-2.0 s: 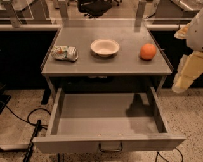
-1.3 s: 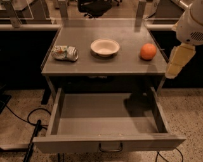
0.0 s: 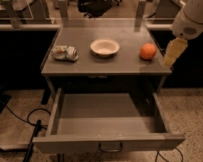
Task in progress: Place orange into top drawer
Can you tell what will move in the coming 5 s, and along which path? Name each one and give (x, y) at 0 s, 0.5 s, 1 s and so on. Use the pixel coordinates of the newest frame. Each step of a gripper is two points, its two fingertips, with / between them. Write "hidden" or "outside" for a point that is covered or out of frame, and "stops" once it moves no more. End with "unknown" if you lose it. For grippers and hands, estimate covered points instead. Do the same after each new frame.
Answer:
robot gripper with yellow fingers: (166, 66)/(170, 28) (156, 58)/(162, 23) (153, 54)/(158, 22) (152, 55)/(157, 23) (149, 56)/(154, 26) (147, 59)/(152, 30) (145, 64)/(149, 36) (143, 67)/(147, 43) (142, 63)/(145, 48) (142, 62)/(145, 49) (143, 61)/(145, 48)

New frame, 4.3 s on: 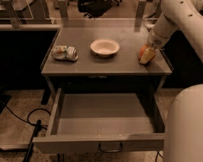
orange: (147, 53) (148, 52) (148, 51) (151, 52) (150, 53) (151, 58) (151, 63) (146, 72) (143, 81) (139, 93) (137, 98)
robot gripper with yellow fingers: (142, 63)/(145, 49) (143, 62)/(145, 49) (143, 60)/(146, 47) (146, 61)/(148, 47) (145, 63)/(147, 48) (145, 68)/(147, 52) (145, 73)/(147, 57) (140, 83)/(143, 64) (137, 92)/(140, 74) (133, 103)/(136, 86) (131, 108)/(134, 92)

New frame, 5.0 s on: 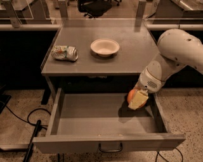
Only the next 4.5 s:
orange: (137, 98) (133, 105) (128, 110) (124, 113) (119, 114) (114, 114) (110, 115) stops
robot gripper with yellow fingers: (131, 108)/(134, 92) (127, 114)/(130, 99) (122, 118)/(126, 105) (118, 121)/(122, 108) (113, 121)/(116, 109) (108, 121)/(111, 109) (104, 123)/(108, 111) stops

